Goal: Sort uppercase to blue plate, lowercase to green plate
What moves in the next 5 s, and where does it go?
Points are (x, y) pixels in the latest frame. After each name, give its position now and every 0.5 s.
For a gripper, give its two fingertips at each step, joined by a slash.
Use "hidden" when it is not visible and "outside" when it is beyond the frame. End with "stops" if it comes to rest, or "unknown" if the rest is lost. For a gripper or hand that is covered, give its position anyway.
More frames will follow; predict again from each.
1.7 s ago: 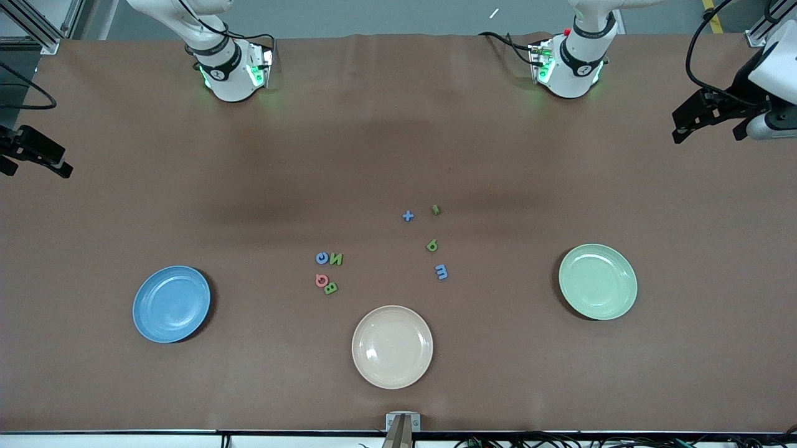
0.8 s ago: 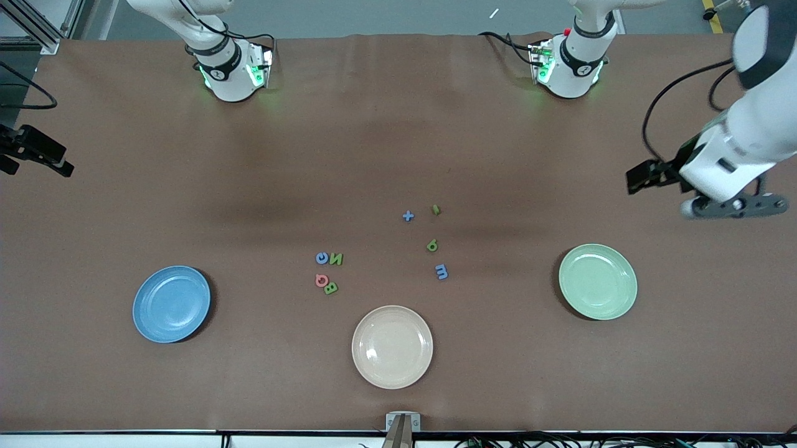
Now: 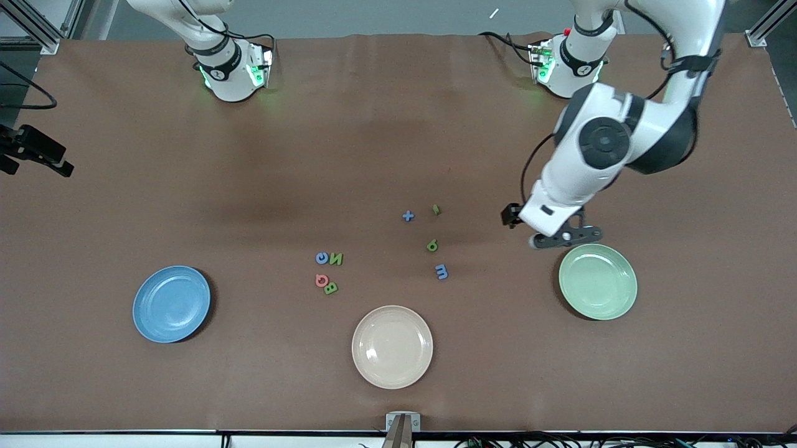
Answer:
robot's left gripper: (510, 225)/(548, 219) (454, 224)/(485, 216) (433, 222)/(455, 213) (432, 219)/(450, 211) (431, 218)/(448, 210) (435, 214)/(443, 211) (437, 215)/(440, 214) (471, 236)/(474, 234) (525, 262)/(528, 260) (568, 276)/(571, 274) (578, 277)/(581, 275)
robot's right gripper: (20, 171)/(71, 173) (20, 171)/(71, 173) (20, 171)/(71, 173) (20, 171)/(71, 173) (20, 171)/(71, 173) (20, 171)/(71, 173) (20, 171)/(71, 173) (20, 171)/(71, 173) (20, 171)/(71, 173) (20, 171)/(71, 173) (42, 183)/(90, 184)

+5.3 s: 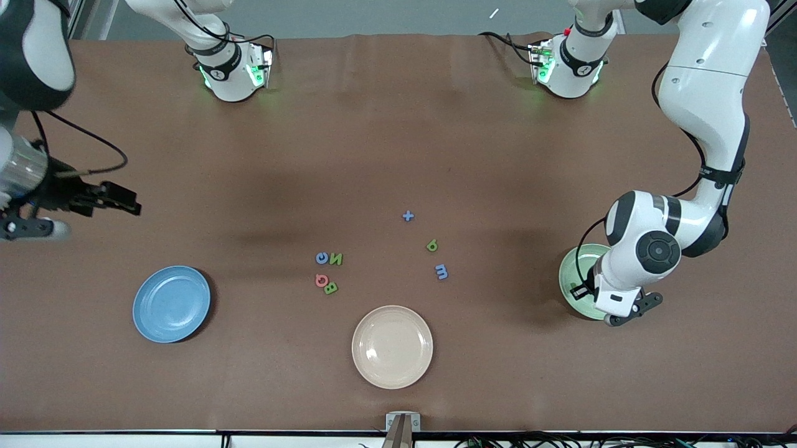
robot's left gripper: (582, 287)/(589, 283) (554, 283)/(582, 268) (467, 264)/(495, 249) (437, 271)/(464, 261) (432, 274)/(456, 265) (435, 273)/(452, 267) (451, 277)/(459, 273) (500, 293)/(509, 288) (518, 293)/(526, 287) (515, 287)/(524, 282) (511, 282)/(520, 277)
robot's right gripper: (92, 210)/(136, 209) (179, 249)/(218, 245) (243, 266)/(279, 267) (292, 264)/(326, 268) (305, 264)/(338, 267) (314, 272)/(346, 273) (296, 286)/(325, 284) (301, 285)/(329, 281) (306, 283)/(328, 281) stops

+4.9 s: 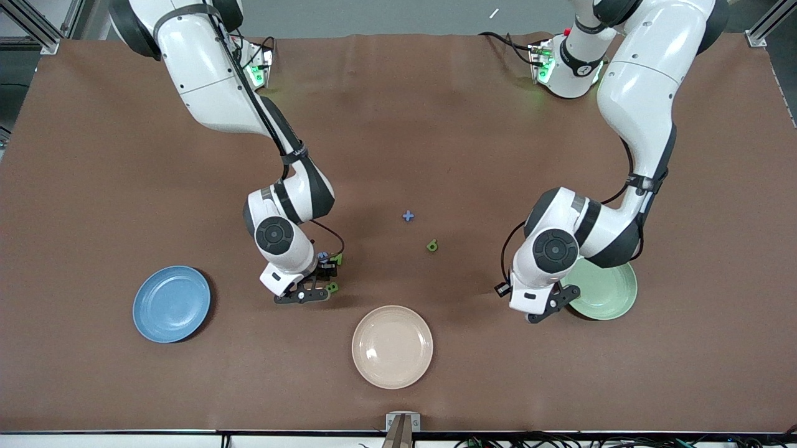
robot's left gripper: (512, 283)/(520, 277) (514, 278)/(523, 272) (519, 278)/(528, 273) (533, 283)/(542, 277) (578, 290)/(587, 285) (599, 288)/(610, 283) (571, 287)/(601, 271) (497, 272)/(525, 252) (445, 262)/(469, 243) (432, 262)/(453, 246) (426, 256)/(445, 243)
robot's right gripper: (304, 279)/(327, 276) (304, 275)/(324, 272) (305, 273)/(317, 272) (247, 291)/(261, 290) (174, 301)/(187, 297) (173, 307)/(189, 302) (172, 312)/(202, 304) (222, 308)/(252, 302) (292, 299)/(322, 291) (310, 298)/(338, 289) (317, 291)/(344, 282)

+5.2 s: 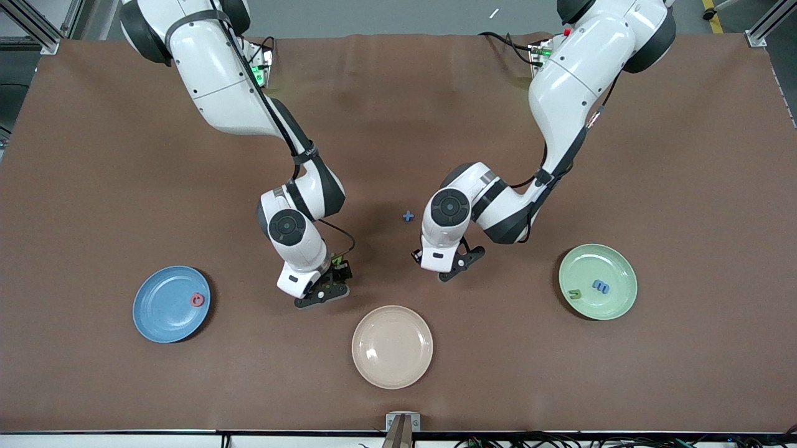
robot's left gripper: (426, 256)/(444, 243) (426, 253)/(441, 239) (428, 250)/(441, 235) (433, 250)/(441, 241) (485, 287)/(494, 278) (556, 302)/(567, 294) (581, 285)/(593, 278) (573, 278)/(596, 263) (526, 273)/(550, 249) (507, 264)/(530, 240) (476, 259)/(501, 238)
robot's right gripper: (317, 291)/(342, 282) (323, 290)/(335, 287) (279, 307)/(292, 304) (204, 310)/(217, 306) (159, 303)/(172, 298) (161, 306)/(191, 293) (224, 295)/(255, 285) (285, 267)/(317, 266) (310, 251)/(338, 264) (320, 248)/(346, 261) (334, 248)/(356, 263)

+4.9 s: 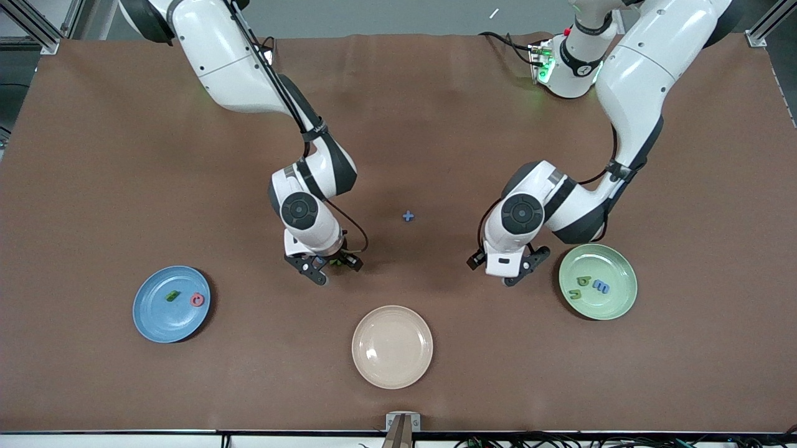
green uppercase letter N: (335, 259) (335, 259) hidden hidden hidden hidden hidden hidden hidden hidden (186, 294)
robot's left gripper: (479, 259)/(503, 238) (471, 257)/(496, 238) (462, 256)/(487, 237) (462, 256)/(487, 237) (451, 251)/(477, 233) (414, 235)/(436, 219) (405, 228)/(424, 214) (403, 223)/(420, 211) (406, 220)/(415, 214) (412, 226)/(419, 221) (463, 269)/(469, 262)
robot's right gripper: (332, 250)/(354, 265) (331, 246)/(352, 261) (323, 252)/(343, 265) (328, 257)/(338, 262) (322, 258)/(331, 264) (263, 284)/(275, 287) (177, 296)/(189, 295) (161, 299)/(186, 295) (202, 296)/(233, 292) (270, 275)/(301, 276) (298, 265)/(328, 268)

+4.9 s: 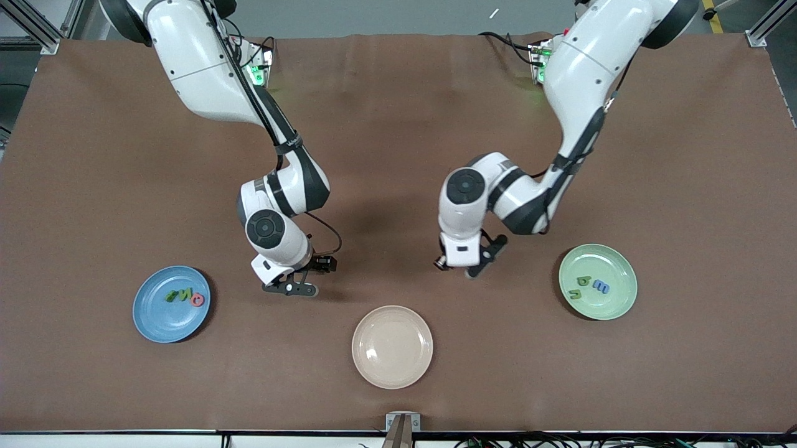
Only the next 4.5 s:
blue uppercase letter G: hidden (323, 264) (321, 264) (259, 278) (197, 292) (157, 302) (170, 308) stops
robot's left gripper: (451, 263)/(457, 256) (540, 286)/(546, 279) (604, 290)/(612, 283) (614, 293)/(636, 275) (624, 271)/(664, 252) (648, 216)/(696, 200) (680, 169)/(737, 162) (675, 160)/(732, 158) (670, 160)/(726, 158) (661, 159)/(717, 158)
robot's right gripper: (297, 266)/(327, 269) (308, 262)/(333, 265) (315, 263)/(327, 264) (273, 280)/(285, 281) (188, 300)/(201, 297) (151, 302)/(164, 298) (146, 306)/(172, 298) (143, 313)/(171, 304) (108, 300)/(145, 293) (66, 245)/(111, 239)

